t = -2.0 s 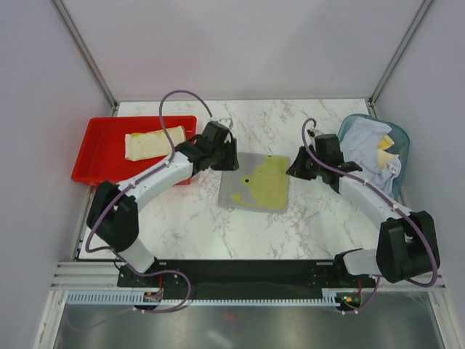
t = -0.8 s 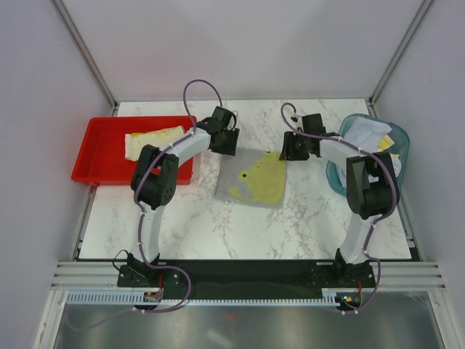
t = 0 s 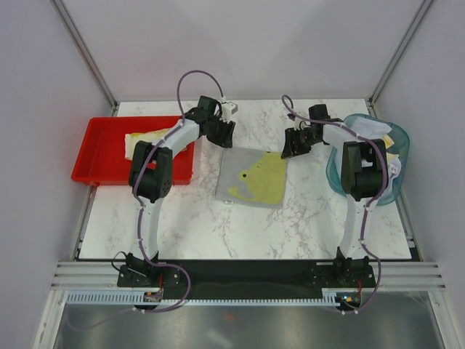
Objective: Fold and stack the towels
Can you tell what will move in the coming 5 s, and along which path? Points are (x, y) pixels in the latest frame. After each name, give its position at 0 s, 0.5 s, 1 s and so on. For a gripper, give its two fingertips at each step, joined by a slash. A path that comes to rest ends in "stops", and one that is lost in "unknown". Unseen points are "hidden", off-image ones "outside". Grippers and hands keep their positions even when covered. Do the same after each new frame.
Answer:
robot's left gripper: (224, 143)/(232, 146) (226, 145)/(232, 149) (225, 146)/(230, 150) (224, 145)/(229, 150) (225, 147)/(226, 148) (227, 146)/(227, 146) (227, 141)/(227, 141) (226, 139)/(226, 139) (222, 138)/(222, 138) (219, 149)/(219, 149) (216, 166)/(216, 166)
robot's right gripper: (282, 157)/(289, 156) (282, 158)/(286, 157) (282, 157)/(285, 156) (281, 155)/(286, 153) (281, 153)/(285, 152) (282, 152)/(282, 152) (285, 149)/(285, 149) (286, 145)/(286, 145) (285, 146)/(285, 146) (285, 155)/(285, 155) (283, 174)/(283, 174)

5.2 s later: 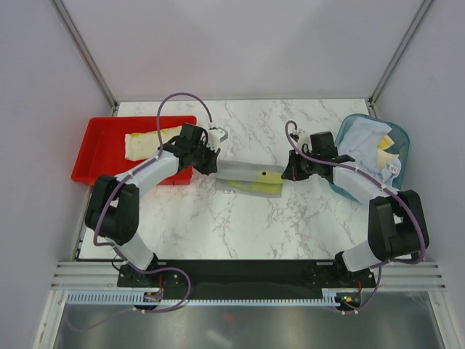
robot's left gripper: (216, 170)/(216, 170) (215, 178)/(215, 178) (210, 171)/(216, 174) (216, 188)/(220, 188) (222, 159)/(228, 160) (225, 165)/(230, 165) (219, 157)/(230, 158) (215, 177)/(226, 177) (217, 180)/(228, 181) (222, 178)/(230, 178) (227, 170)/(227, 170)
robot's right gripper: (283, 176)/(283, 176) (283, 190)/(283, 190) (281, 189)/(285, 189) (276, 196)/(278, 196) (275, 182)/(277, 182) (280, 176)/(283, 176) (276, 174)/(279, 174) (281, 186)/(283, 187) (282, 171)/(285, 171) (282, 169)/(286, 169) (282, 166)/(285, 166)

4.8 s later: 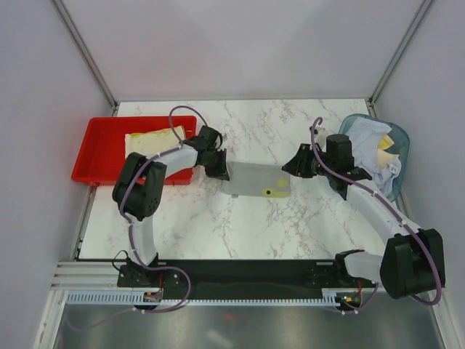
grey and yellow towel: (255, 180) (247, 170) (213, 136) (187, 130) (173, 135) (159, 140) (155, 141) stops
robot's left gripper: (228, 179)/(228, 179) (221, 163)/(221, 163) (195, 123)/(195, 123) (160, 126)/(160, 126) (140, 131)/(140, 131) (130, 150)/(136, 147) (111, 142)/(123, 136) (157, 137)/(168, 134) (176, 149)/(186, 146) (173, 148)/(186, 144) (222, 148)/(245, 152)
robot's right gripper: (283, 168)/(286, 168) (283, 167)/(286, 166) (282, 169)/(286, 168) (281, 167)/(285, 167) (281, 168)/(285, 168) (282, 167)/(286, 167) (283, 167)/(287, 167) (285, 159)/(289, 159) (286, 158)/(291, 158) (293, 151)/(298, 152) (364, 151)/(370, 157)

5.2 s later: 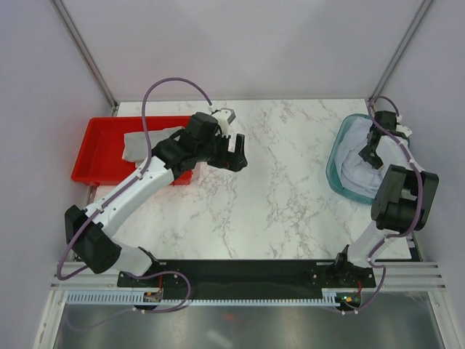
light blue towel: (366, 156) (366, 156) (344, 130) (265, 194) (268, 198) (268, 198) (268, 198) (268, 198) (270, 183) (273, 164) (267, 161)
robot's left gripper: (224, 157)/(246, 163) (224, 163)/(245, 170) (224, 161)/(245, 168) (209, 171)/(230, 176) (223, 177)/(241, 179) (223, 183)/(242, 183) (231, 183)/(240, 182) (237, 184)/(237, 184) (236, 152)/(236, 152) (228, 145)/(228, 145) (231, 117)/(231, 117)
robot's right gripper: (367, 161)/(374, 167) (374, 155)/(374, 155) (346, 99)/(346, 99) (295, 201)/(296, 203) (290, 158)/(299, 162) (277, 163)/(285, 165) (272, 162)/(278, 163) (272, 166)/(275, 166) (288, 131)/(288, 131) (318, 128)/(318, 128) (323, 100)/(323, 100)

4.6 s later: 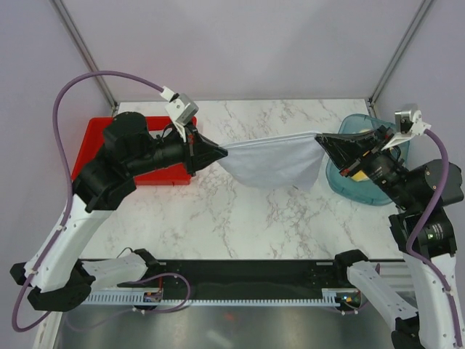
light blue towel: (274, 161) (266, 162) (258, 162) (254, 166) (255, 174) (256, 180) (257, 186) (257, 190) stops
robot's left gripper: (226, 150)/(226, 150) (232, 107)/(232, 107) (225, 113)/(225, 113) (228, 120)/(228, 120) (234, 148)/(234, 148) (231, 181)/(231, 181) (228, 187)/(228, 187) (219, 191)/(230, 202) (215, 184)/(231, 193) (230, 198)/(239, 201) (228, 211)/(234, 213)
robot's right gripper: (320, 132)/(320, 132) (313, 92)/(313, 92) (277, 118)/(277, 118) (278, 113)/(278, 113) (288, 137)/(288, 137) (288, 173)/(288, 173) (287, 191)/(287, 191) (286, 200)/(290, 201) (289, 196)/(294, 197) (283, 199)/(287, 200) (286, 207)/(289, 207)

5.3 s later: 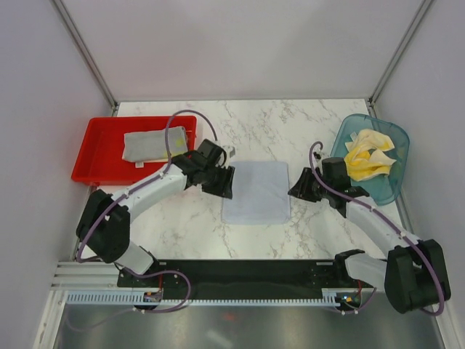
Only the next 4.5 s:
light blue towel: (256, 193) (256, 193) (256, 193) (256, 193) (256, 193) (256, 193) (256, 192) (256, 191) (256, 191) (259, 178)
robot's left gripper: (221, 194)/(231, 196) (222, 158)/(231, 158) (224, 165)/(233, 165) (225, 168)/(233, 168) (226, 164)/(232, 164) (230, 165)/(230, 165) (225, 159)/(230, 158) (224, 163)/(231, 162) (226, 164)/(231, 163) (229, 161)/(229, 161)
robot's right gripper: (288, 192)/(293, 194) (284, 171)/(289, 171) (283, 167)/(289, 168) (282, 167)/(288, 168) (282, 166)/(286, 167) (285, 165)/(285, 165) (284, 164)/(286, 165) (283, 165)/(286, 165) (283, 164)/(285, 165) (286, 162)/(286, 162)

